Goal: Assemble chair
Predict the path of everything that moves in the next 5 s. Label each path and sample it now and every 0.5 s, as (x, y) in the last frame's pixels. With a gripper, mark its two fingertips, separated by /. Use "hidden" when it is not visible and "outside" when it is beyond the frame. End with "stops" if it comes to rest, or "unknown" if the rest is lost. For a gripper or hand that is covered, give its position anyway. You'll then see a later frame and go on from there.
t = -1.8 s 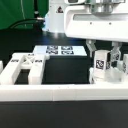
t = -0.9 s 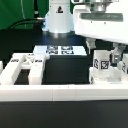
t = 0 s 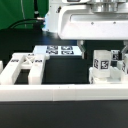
gripper: (89, 58)/(118, 59) (89, 60)/(117, 59) (92, 60)/(112, 59) (96, 60)/(108, 60) (96, 59)/(108, 61) (99, 59)/(108, 62) (95, 57)/(115, 62) (90, 58)/(118, 60) (88, 60)/(116, 59) (95, 60)/(108, 59) (95, 60)/(108, 60)

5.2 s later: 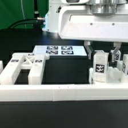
white chair seat: (111, 78) (111, 79) (111, 79) (111, 79) (111, 79) (111, 78) (107, 78) (109, 78) stops
gripper: (96, 59)/(108, 60) (101, 59)/(111, 61) (97, 58)/(113, 62) (90, 59)/(119, 61) (87, 61)/(116, 61) (94, 62)/(108, 61) (95, 61)/(107, 61) (96, 61)/(108, 63) (96, 61)/(108, 64) (89, 59)/(115, 63) (88, 60)/(117, 61)

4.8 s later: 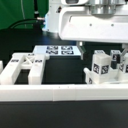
white chair seat: (109, 78) (109, 78) (109, 78) (108, 78) (110, 78) (111, 79) stops
gripper: (88, 60)/(117, 62) (87, 61)/(115, 61) (89, 62)/(110, 61) (94, 62)/(106, 62) (96, 61)/(108, 63) (98, 61)/(108, 63) (101, 61)/(107, 64) (103, 60)/(106, 64) (99, 59)/(116, 65) (92, 60)/(119, 63) (88, 63)/(117, 63)

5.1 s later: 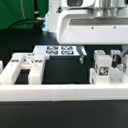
white chair leg: (103, 70) (101, 70) (100, 70) (100, 69) (102, 69) (99, 69) (99, 69) (99, 69) (100, 68) (100, 66) (100, 65)
white chair leg: (127, 69) (126, 69) (126, 68) (126, 67) (126, 68) (125, 69) (125, 69) (125, 69) (126, 68) (124, 64) (123, 63)
white chair seat: (111, 79) (111, 79) (111, 78) (111, 78) (111, 78) (110, 78) (110, 78) (110, 78) (110, 78) (106, 75) (105, 74)
gripper: (88, 63)/(116, 63) (95, 63)/(108, 63) (96, 62)/(108, 64) (97, 62)/(107, 64) (103, 61)/(107, 64) (101, 60)/(102, 65) (98, 57)/(109, 65) (93, 57)/(114, 63) (92, 57)/(120, 62) (91, 53)/(119, 55) (91, 53)/(118, 55)

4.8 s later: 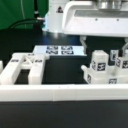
white chair leg: (100, 65) (100, 65) (100, 65) (100, 65) (100, 65) (100, 65) (100, 65) (99, 65) (98, 65) (97, 65) (96, 63)
white chair leg: (123, 63) (122, 62) (122, 62) (122, 62) (122, 62) (122, 62) (122, 62) (122, 62) (122, 62) (119, 61) (119, 61)
white chair seat: (106, 74) (105, 74) (105, 74) (105, 74) (105, 74) (105, 74) (105, 74) (104, 74) (104, 74) (102, 73) (101, 72)
gripper: (90, 54)/(118, 56) (87, 49)/(114, 50) (84, 50)/(110, 51) (80, 51)/(104, 51) (71, 56)/(94, 56) (70, 57)/(94, 57) (71, 66)/(94, 65) (70, 66)/(93, 66) (74, 75)/(96, 74) (73, 76)/(95, 76) (82, 76)/(87, 76)

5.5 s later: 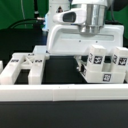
white chair leg: (96, 59) (92, 41) (88, 48) (81, 56) (74, 64) (75, 69) (75, 69) stops
white chair leg: (120, 60) (119, 42) (114, 50) (107, 58) (99, 67) (99, 71) (99, 71) stops
white chair seat: (103, 71) (100, 55) (96, 55) (91, 55) (87, 55) (88, 56) (89, 56) stops
gripper: (82, 71)/(83, 71) (79, 55)/(80, 55) (78, 53)/(79, 53) (74, 51)/(75, 51) (69, 52)/(70, 52) (63, 53)/(74, 55) (52, 52)/(74, 54) (50, 52)/(74, 54) (32, 61)/(58, 59) (24, 63)/(50, 63) (25, 73)/(51, 73)

